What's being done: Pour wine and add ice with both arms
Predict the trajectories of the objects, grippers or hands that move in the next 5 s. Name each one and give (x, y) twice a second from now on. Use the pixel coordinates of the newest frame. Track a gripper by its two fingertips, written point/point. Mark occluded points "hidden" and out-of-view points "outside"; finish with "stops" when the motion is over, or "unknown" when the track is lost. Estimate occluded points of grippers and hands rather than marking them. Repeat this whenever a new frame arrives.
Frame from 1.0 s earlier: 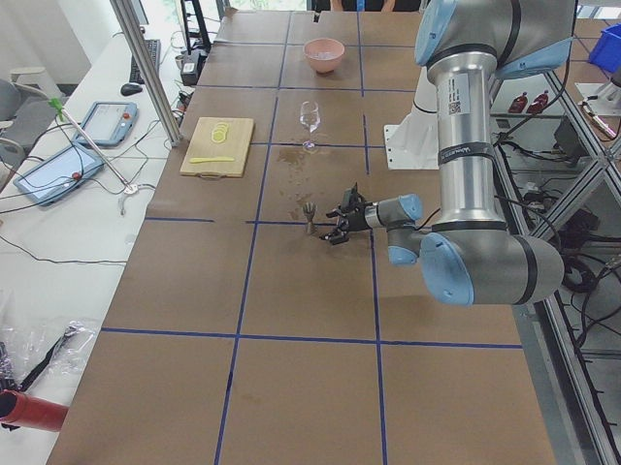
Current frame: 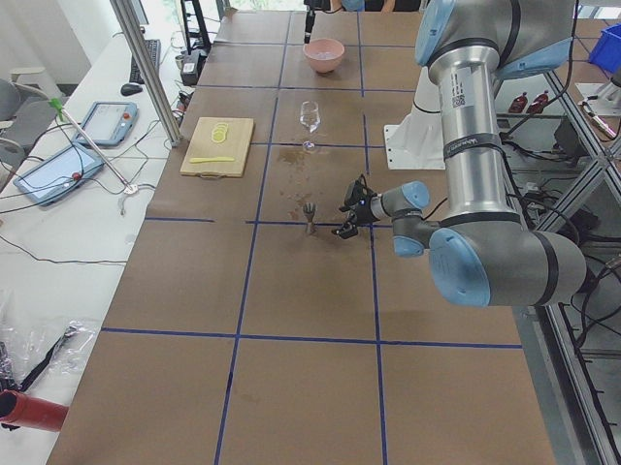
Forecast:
robot's left gripper: (333, 232)/(341, 211) (346, 229)/(354, 209) (355, 226)/(363, 206) (362, 213)/(369, 193) (350, 202)/(360, 183) (324, 188)/(339, 172) (304, 170)/(320, 157) (297, 170)/(314, 157) (283, 179)/(302, 167) (259, 199)/(282, 186) (244, 228)/(264, 207)
robot's right gripper: (306, 45)/(306, 45) (302, 57)/(302, 56) (306, 72)/(307, 72) (307, 86)/(308, 86) (306, 97)/(306, 97) (307, 101)/(308, 101) (310, 103)/(310, 102) (308, 103)/(309, 101) (310, 93)/(311, 89) (305, 73)/(308, 67) (292, 48)/(292, 37)

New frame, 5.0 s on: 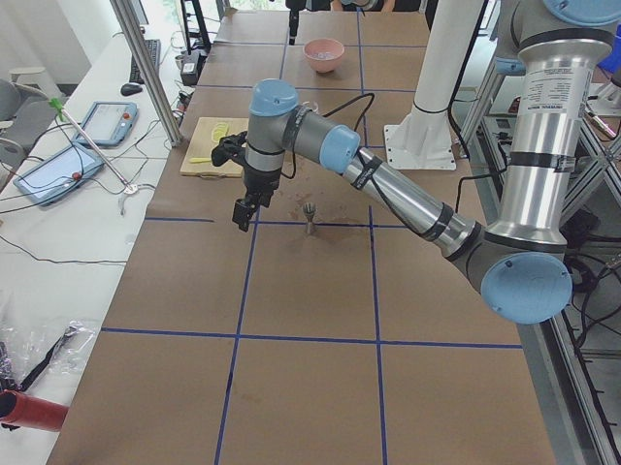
robot's left gripper: (244, 230)/(264, 208) (237, 268)/(253, 240) (246, 295)/(258, 264) (261, 316)/(272, 283) (266, 324)/(276, 291) (273, 330)/(281, 296) (275, 322)/(279, 288) (271, 339)/(276, 304) stops
robot's right gripper: (291, 46)/(291, 36) (289, 23)/(285, 11) (291, 7)/outside (295, 3)/outside (300, 9)/(296, 0) (302, 10)/(301, 2) stops

